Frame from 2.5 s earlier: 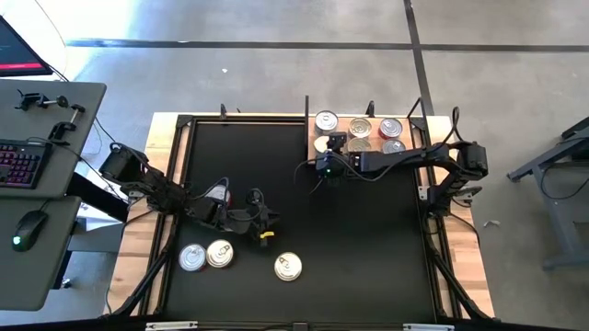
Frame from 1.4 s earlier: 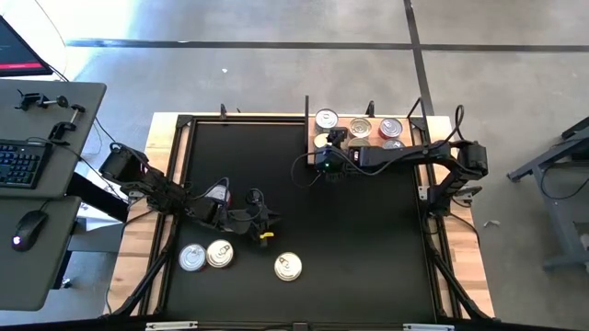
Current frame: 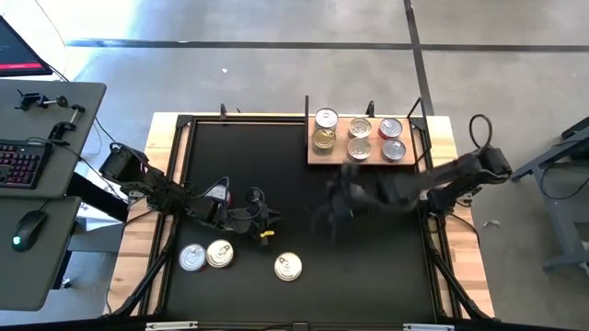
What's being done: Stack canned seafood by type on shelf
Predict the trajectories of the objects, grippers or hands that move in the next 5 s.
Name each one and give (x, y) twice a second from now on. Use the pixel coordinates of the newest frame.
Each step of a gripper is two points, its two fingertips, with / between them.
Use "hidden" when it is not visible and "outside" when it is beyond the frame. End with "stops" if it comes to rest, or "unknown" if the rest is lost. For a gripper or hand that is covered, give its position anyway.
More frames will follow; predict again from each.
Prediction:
blue can with pull-tab lid: (288, 267) (288, 267) (288, 267) (289, 263) (292, 255) (299, 249) (301, 257) (324, 212) (348, 168) hidden hidden
left gripper: (282, 214)/(283, 218) (284, 228)/(283, 241) (287, 243)/(283, 264) (289, 249)/(284, 275) (294, 242)/(288, 268) (305, 237)/(296, 263) (305, 245)/(295, 268) (294, 235)/(289, 250) (284, 225)/(283, 232) (285, 220)/(286, 224) (291, 221)/(291, 224)
right gripper: (326, 182)/(322, 213) (321, 213)/(316, 241) (317, 244)/(311, 269) (312, 262)/(308, 286) (306, 262)/(308, 286) (298, 248)/(305, 274) (296, 246)/(303, 269) (321, 201)/(324, 225) (346, 157)/(345, 181) (359, 126)/(355, 150) (362, 115)/(358, 139)

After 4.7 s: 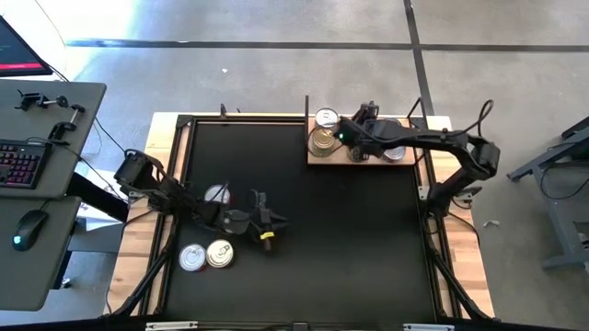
red can with silver lid: (218, 198) (218, 198) (218, 198) (218, 198) (218, 198) (218, 198) (218, 198) (218, 198) (218, 198) (220, 199) (231, 203)
left gripper: (288, 220)/(289, 223) (293, 222)/(293, 224) (293, 222)/(293, 224) (292, 224)/(292, 226) (292, 225)/(292, 228) (292, 226)/(292, 229) (292, 226)/(292, 229) (291, 228)/(291, 231) (291, 228)/(291, 231) (288, 225)/(288, 229) (273, 214)/(271, 227)
right gripper: (361, 118)/(356, 142) (364, 113)/(359, 137) (362, 115)/(359, 139) (362, 115)/(359, 139) (362, 115)/(359, 138) (362, 114)/(359, 137) (363, 113)/(358, 136) (363, 112)/(357, 136) (363, 111)/(356, 139) (360, 122)/(353, 151) (346, 159)/(338, 183)

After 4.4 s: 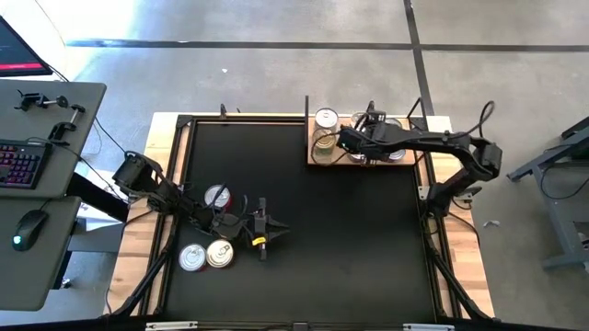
red can with silver lid: (218, 198) (229, 202) (239, 207) (271, 231) (286, 239) (293, 242) (292, 236) (290, 229) (296, 226) (318, 205) (344, 174)
left gripper: (291, 227)/(291, 230) (276, 216)/(274, 227) (260, 204)/(258, 225) (275, 218)/(271, 244) (291, 227)/(284, 252) (300, 231)/(290, 255) (299, 224)/(288, 249) (292, 213)/(281, 244) (280, 206)/(276, 239) (275, 204)/(275, 227) (279, 207)/(279, 215)
right gripper: (363, 115)/(356, 145) (349, 152)/(341, 176) (335, 188)/(326, 208) (327, 211)/(317, 226) (313, 219)/(305, 242) (306, 224)/(301, 250) (313, 230)/(311, 249) (298, 227)/(301, 246) (296, 219)/(300, 241) (317, 194)/(318, 218) (351, 157)/(348, 180)

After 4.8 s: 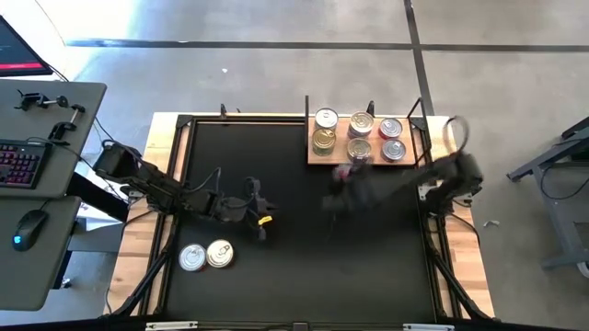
red can with silver lid: (344, 174) hidden hidden hidden hidden hidden hidden hidden (392, 125) stops
blue can with pull-tab lid: (220, 254) (220, 254) (220, 254) (220, 254) (220, 254) (220, 254) (220, 254) (220, 254) (220, 254) (226, 251) (243, 243)
left gripper: (278, 206)/(278, 215) (279, 209)/(279, 216) (281, 211)/(281, 216) (283, 214)/(283, 217) (283, 214)/(283, 217) (283, 214)/(283, 217) (283, 215)/(283, 218) (282, 216)/(282, 219) (278, 218)/(279, 222) (270, 219)/(272, 230) (264, 221)/(267, 239)
right gripper: (344, 164)/(342, 187) (361, 148)/(356, 170) (379, 132)/(369, 154) (396, 116)/(383, 137) (396, 116)/(383, 137) (390, 122)/(375, 148) (377, 139)/(362, 163) (373, 143)/(358, 165) (367, 136)/(351, 160) (350, 142)/(337, 164) (327, 174)/(321, 187)

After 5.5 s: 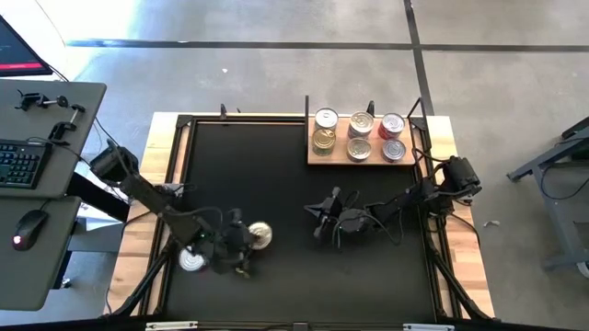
blue can with pull-tab lid: (259, 235) (268, 224) (275, 222) (281, 221) (287, 224) (300, 220) (351, 174) (360, 145) stops
left gripper: (258, 222)/(262, 248) (268, 211)/(270, 237) (278, 210)/(275, 235) (282, 208)/(278, 234) (277, 203)/(274, 234) (270, 201)/(270, 233) (265, 213)/(267, 223) (271, 216)/(272, 219) (271, 216)/(272, 219) (270, 217)/(271, 221) (234, 234)/(233, 250)
right gripper: (304, 206)/(304, 210) (304, 211)/(304, 215) (297, 216)/(294, 234) (279, 210)/(283, 234) (284, 213)/(288, 236) (297, 209)/(299, 232) (351, 163)/(347, 186) (362, 134)/(354, 157) (361, 132)/(354, 158) (344, 150)/(336, 176) (323, 190)/(320, 214)

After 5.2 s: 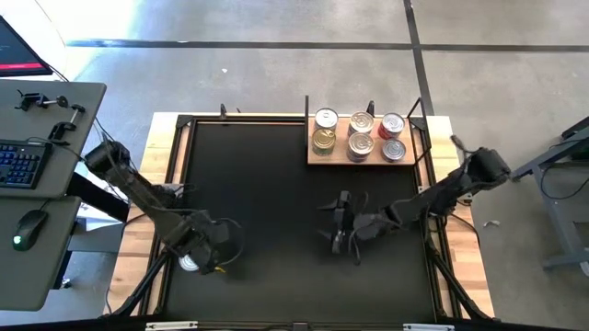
red can with silver lid: (193, 257) (240, 234) (265, 225) (276, 226) (287, 227) (303, 222) (323, 213) (375, 168) (387, 155) (392, 149) (393, 148)
left gripper: (211, 245)/(208, 268) (242, 222)/(248, 245) (263, 213)/(269, 237) (278, 214)/(277, 238) (292, 215)/(286, 239) (294, 214)/(287, 239) (288, 211)/(284, 239) stops
right gripper: (317, 208)/(318, 232) (315, 209)/(313, 232) (312, 213)/(309, 234) (306, 218)/(306, 239) (301, 224)/(303, 243) (309, 218)/(309, 238) (325, 204)/(322, 226) (379, 158)/(371, 179) (393, 146)/(379, 164) (400, 140)/(383, 158) (401, 139)/(384, 157)

